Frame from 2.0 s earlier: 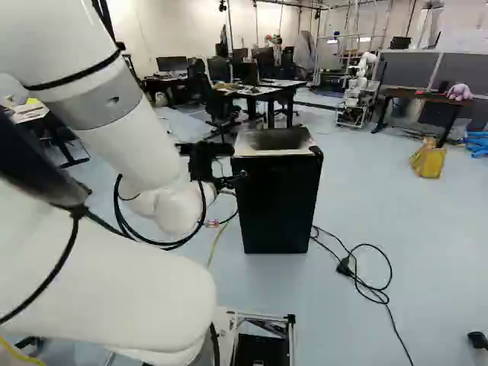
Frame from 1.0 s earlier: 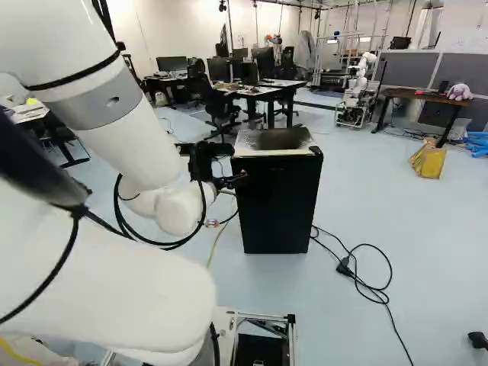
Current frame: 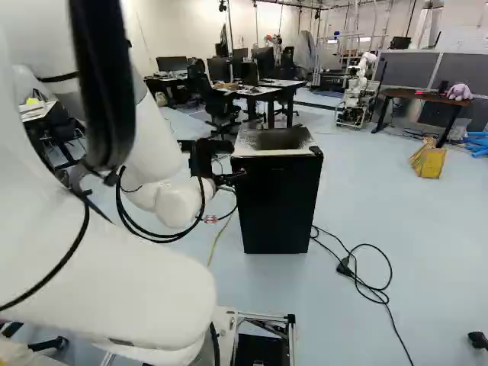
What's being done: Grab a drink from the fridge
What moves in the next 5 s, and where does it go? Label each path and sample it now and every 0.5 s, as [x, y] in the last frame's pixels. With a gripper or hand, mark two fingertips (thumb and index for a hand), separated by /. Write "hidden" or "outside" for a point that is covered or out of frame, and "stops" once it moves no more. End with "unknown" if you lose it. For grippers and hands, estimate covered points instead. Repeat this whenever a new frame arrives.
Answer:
hand on the left: outside outside outside [30, 336]/[46, 347] [34, 332]/[47, 344] [37, 329]/[47, 342] stops
robot's right gripper: [210, 170]/[244, 172] [208, 169]/[241, 171] [206, 167]/[238, 171] [203, 165]/[233, 171] [201, 167]/[230, 175] [200, 170]/[227, 178] [203, 170]/[228, 179] [210, 171]/[232, 181] [217, 170]/[237, 181] [220, 165]/[239, 178] [221, 163]/[239, 176]

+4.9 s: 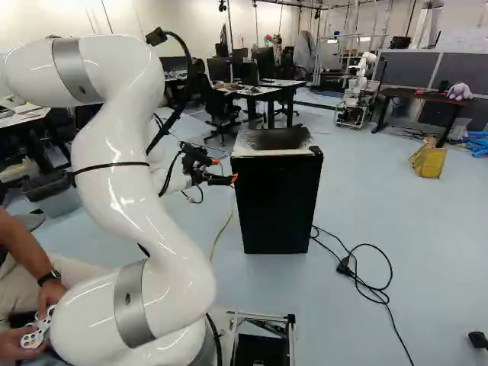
hand on the right: [41, 319]/[63, 313] [38, 320]/[63, 313] [37, 321]/[63, 313] [36, 321]/[63, 313] [35, 320]/[63, 313] [34, 319]/[63, 313] stops
robot's right gripper: [221, 163]/[239, 176] [223, 162]/[240, 175] [225, 161]/[243, 175] [228, 161]/[245, 175] [230, 161]/[247, 175] [232, 162]/[249, 176] [233, 163]/[250, 177] [234, 164]/[251, 178] [235, 165]/[253, 180] [236, 168]/[254, 182] [237, 170]/[255, 185]

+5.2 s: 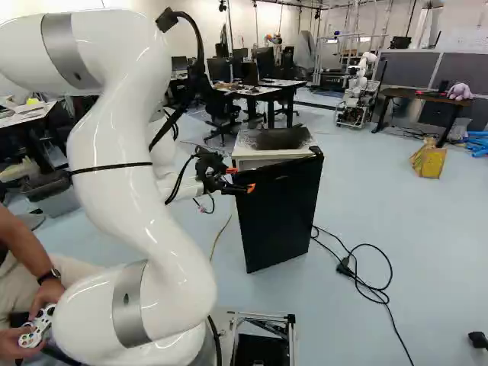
black mini fridge door: [278, 213] [278, 213] [278, 214] [281, 218] [285, 224] [291, 229] [298, 233] [306, 235] [313, 236] [324, 238] [334, 238]
robot's right gripper: [238, 172]/[256, 187] [240, 175]/[258, 190] [244, 178]/[262, 195] [250, 185]/[268, 203] [258, 193]/[275, 216] [268, 204]/[284, 231] [283, 215]/[296, 248] [301, 223]/[309, 262] [320, 226]/[323, 268] [340, 227]/[337, 270] [360, 228]/[352, 271]

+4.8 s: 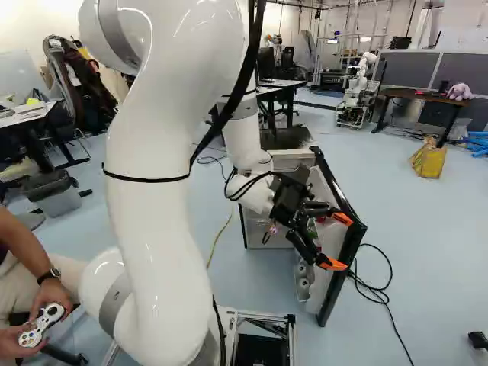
black mini fridge door: [330, 238] [339, 237] stops
hand on the left: [34, 326]/[47, 339] [34, 326]/[47, 339] [35, 323]/[48, 339] [35, 322]/[48, 338] [35, 322]/[48, 338] [36, 322]/[48, 338] [35, 321]/[48, 338] [35, 321]/[48, 338] [36, 322]/[51, 337] [39, 324]/[55, 337] [41, 325]/[59, 336]
hand on the right: [31, 322]/[63, 319] [32, 321]/[63, 319] [34, 316]/[62, 319] [34, 315]/[62, 318] [34, 315]/[62, 318] [35, 317]/[62, 318] [34, 318]/[62, 317] [33, 318]/[62, 317] [34, 319]/[65, 316] [37, 320]/[68, 315] [41, 321]/[72, 314]
robot's right gripper: [352, 227]/[346, 270] [372, 229]/[362, 271] [375, 228]/[367, 271] [359, 217]/[367, 259] [336, 207]/[356, 244] [309, 200]/[336, 229] [289, 189]/[319, 209] [277, 183]/[307, 196] [270, 183]/[300, 192] [264, 185]/[293, 190] [261, 189]/[289, 191]

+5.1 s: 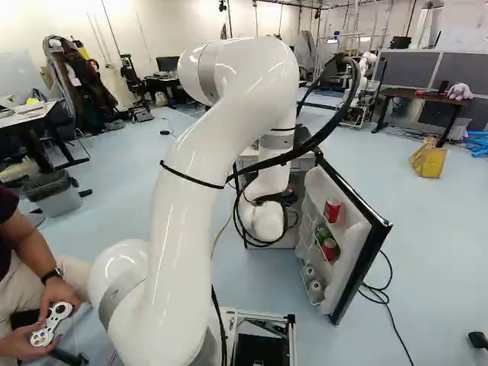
white game controller: [50, 324] [65, 319] stops
hand on the left: [42, 326]/[60, 336] [59, 320]/[76, 330] [62, 320]/[79, 330] stops
hand on the right: [41, 321]/[72, 313] [59, 313]/[83, 309] [63, 311]/[85, 308] [65, 310]/[86, 308] [65, 310]/[86, 307] [65, 310]/[86, 307] [67, 306]/[86, 306] [70, 303]/[86, 306] [68, 307]/[86, 306] stops
robot's right gripper: [262, 189]/[290, 192] [269, 192]/[296, 195] [265, 193]/[291, 194] [262, 190]/[287, 189] [260, 189]/[284, 187] [259, 190]/[282, 187] [260, 192]/[283, 188] [261, 192]/[281, 189] [264, 191]/[279, 189] [264, 190]/[279, 187] [262, 187]/[277, 184]

